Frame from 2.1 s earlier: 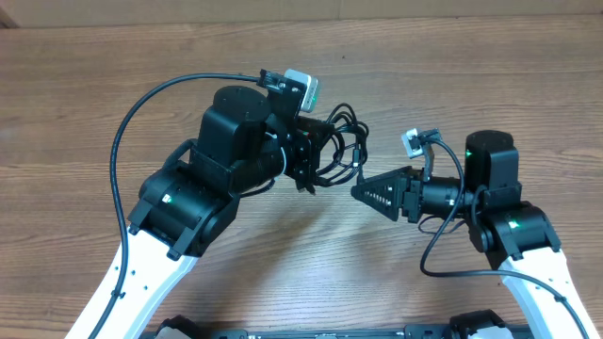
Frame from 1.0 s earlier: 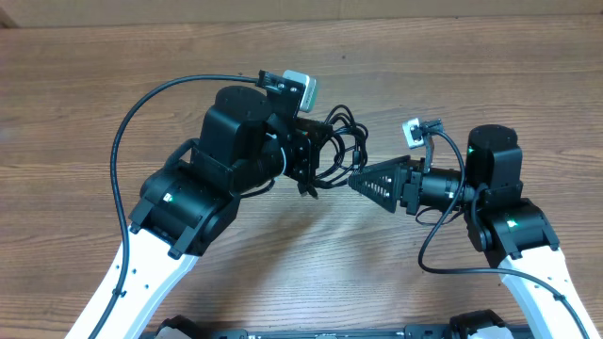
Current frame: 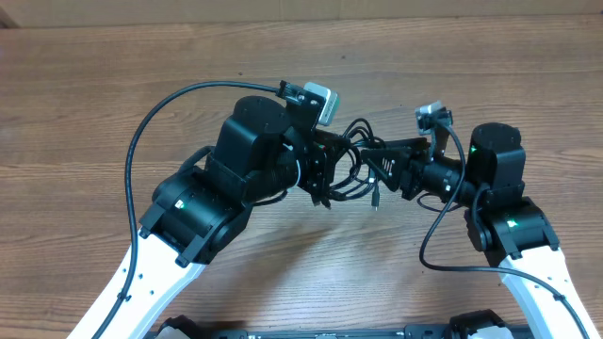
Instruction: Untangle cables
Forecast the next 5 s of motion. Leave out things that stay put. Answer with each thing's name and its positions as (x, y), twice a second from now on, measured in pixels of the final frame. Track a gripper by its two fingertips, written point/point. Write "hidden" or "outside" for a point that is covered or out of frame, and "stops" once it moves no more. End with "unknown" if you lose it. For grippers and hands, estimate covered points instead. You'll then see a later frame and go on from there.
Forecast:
tangled black cables: (352, 165) (349, 164) (339, 160) (341, 153) (345, 164) (347, 173) (350, 177) (352, 175) (349, 174) (344, 163) (325, 154)
robot's left gripper: (348, 143)/(348, 143) (335, 139)/(340, 141) (271, 131)/(327, 143) (215, 126)/(273, 120) (245, 126)/(297, 130) (284, 140)/(323, 163) (282, 144)/(321, 176) (288, 159)/(319, 199) (316, 163)/(326, 177) (323, 164)/(323, 164) (294, 148)/(295, 148)
robot's right gripper: (364, 155)/(375, 148) (367, 154)/(368, 154) (364, 157)/(364, 157) (376, 141)/(376, 141) (378, 155)/(378, 155) (380, 158)/(380, 158) (382, 157)/(382, 157) (383, 155)/(383, 155) (380, 158)/(380, 157) (380, 169)/(379, 148) (377, 155)/(376, 151)

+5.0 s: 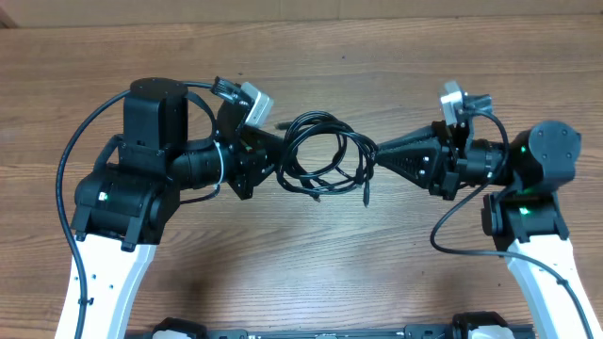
tangled black cables: (325, 154) (323, 155) (288, 147) (286, 129) (315, 131) (318, 131) (328, 132) (326, 134) (297, 130) (272, 138) (273, 135)
robot's left gripper: (294, 148)/(295, 148) (288, 146)/(288, 146) (255, 147)/(255, 147) (262, 131)/(263, 131) (289, 134)/(289, 134) (296, 133)/(297, 133) (310, 138)/(310, 138) (310, 135)/(311, 135) (253, 129)/(254, 129) (194, 144)/(194, 144) (174, 148)/(175, 148)
robot's right gripper: (377, 155)/(376, 151) (372, 147)/(372, 147) (373, 145)/(372, 144) (356, 162)/(355, 150) (327, 161)/(331, 149) (329, 135)/(335, 138) (320, 139)/(325, 141) (323, 140)/(323, 140) (320, 143)/(320, 143) (326, 140)/(326, 140) (338, 134)/(338, 134)

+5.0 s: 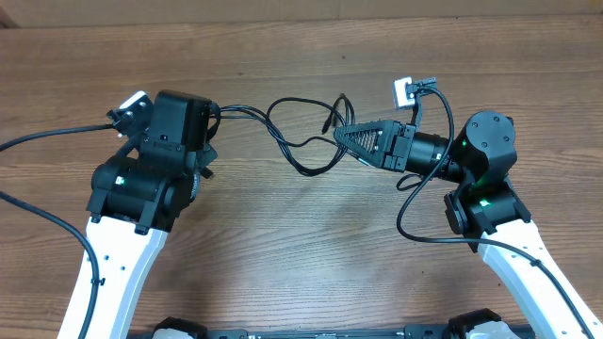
tangled black cables: (273, 135) (266, 139) (258, 143) (257, 147) (233, 155) (218, 145) (277, 113) (318, 113) (326, 122) (330, 116) (341, 125)
robot's left gripper: (174, 148)/(175, 148) (153, 152)/(153, 152) (150, 152)/(150, 152) (150, 153)/(150, 153) (138, 154)/(138, 154) (182, 129)/(182, 129) (261, 97)/(261, 97) (286, 99)/(286, 99) (291, 104)/(291, 104) (300, 100)/(300, 100) (311, 106)/(311, 106)
robot's right gripper: (338, 134)/(338, 134) (355, 134)/(355, 134) (357, 150)/(357, 150) (369, 165)/(369, 165) (384, 173)/(387, 175) (366, 167)/(384, 171) (354, 170)/(369, 157) (353, 169)/(368, 151) (354, 171)/(369, 145) (348, 169)/(358, 146) (352, 159)/(353, 156)

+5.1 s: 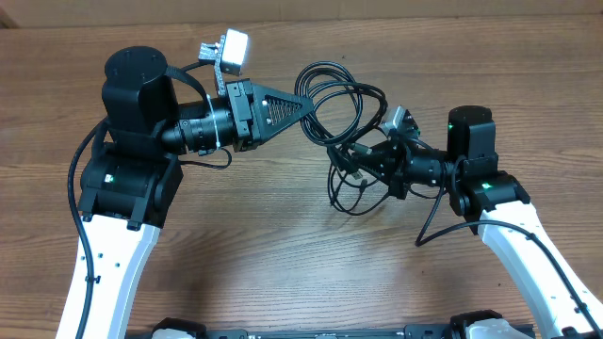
tangled black cables: (342, 126) (341, 124) (340, 125) (340, 125) (341, 124) (341, 123) (343, 114) (347, 103) (306, 112) (267, 132) (286, 174)
robot's left gripper: (311, 106)/(311, 106) (311, 106)/(311, 106) (311, 106)/(311, 106) (313, 106)/(313, 106) (319, 110)/(319, 110) (318, 107)/(318, 107) (319, 86)/(319, 85) (318, 84)/(318, 84) (258, 103)/(258, 103) (222, 150)/(222, 150) (243, 165)/(243, 165)
robot's right gripper: (352, 159)/(353, 158) (348, 167)/(356, 146) (347, 158)/(352, 144) (341, 170)/(346, 148) (333, 165)/(334, 163) (333, 172)/(341, 151) (333, 161)/(338, 144) (335, 152)/(335, 152) (334, 156)/(334, 155) (331, 149)/(332, 146) (331, 146)/(332, 143)

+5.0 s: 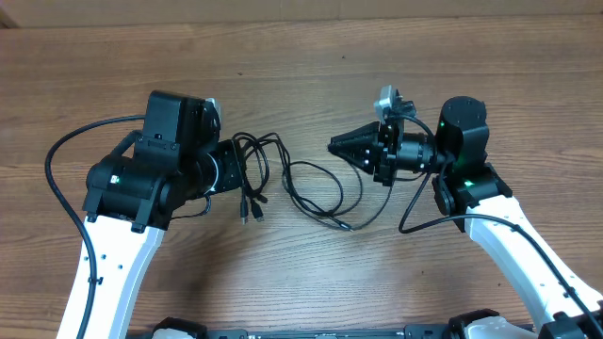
tangled black cables: (287, 177) (292, 173) (292, 173) (293, 174) (295, 175) (297, 176) (298, 176) (296, 176) (291, 176) (284, 180) (277, 184)
robot's left gripper: (243, 165)/(244, 165) (249, 157)/(249, 157) (251, 158)/(251, 158) (252, 158)/(252, 158) (256, 159)/(257, 159) (261, 160)/(261, 160) (261, 160)/(261, 160) (260, 162)/(260, 162) (251, 165)/(251, 164) (239, 167)/(240, 167) (223, 180)/(224, 180)
robot's right gripper: (331, 148)/(332, 145) (320, 187)/(328, 174) (307, 192)/(317, 178) (302, 199)/(312, 178) (299, 202)/(307, 182) (302, 196)/(309, 183) (303, 194)/(307, 187) (302, 190)/(304, 187) (303, 188)/(303, 188) (301, 167)/(301, 166) (309, 163)/(310, 162)

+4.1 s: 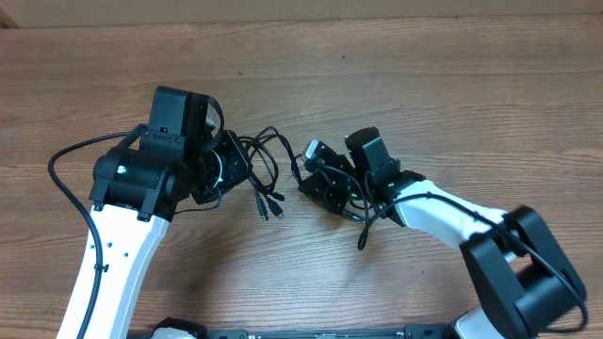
tangled black cables: (289, 176) (283, 180) (276, 185) (271, 188) (272, 186) (277, 186) (281, 186) (284, 186) (287, 187) stops
robot's left gripper: (248, 166)/(248, 166) (234, 171)/(234, 171) (223, 180)/(223, 180) (223, 178)/(223, 178) (225, 176)/(226, 175) (237, 176)/(237, 176) (241, 177)/(241, 177) (247, 179)/(247, 178) (255, 181)/(256, 181) stops
robot's right gripper: (302, 185)/(302, 184) (302, 164)/(302, 164) (312, 173)/(315, 166) (314, 193)/(326, 176) (293, 201)/(299, 186) (285, 206)/(288, 195) (282, 201)/(284, 193) (282, 200)/(284, 193) (282, 199)/(283, 197) (285, 210)/(287, 203) (280, 216)/(282, 212)

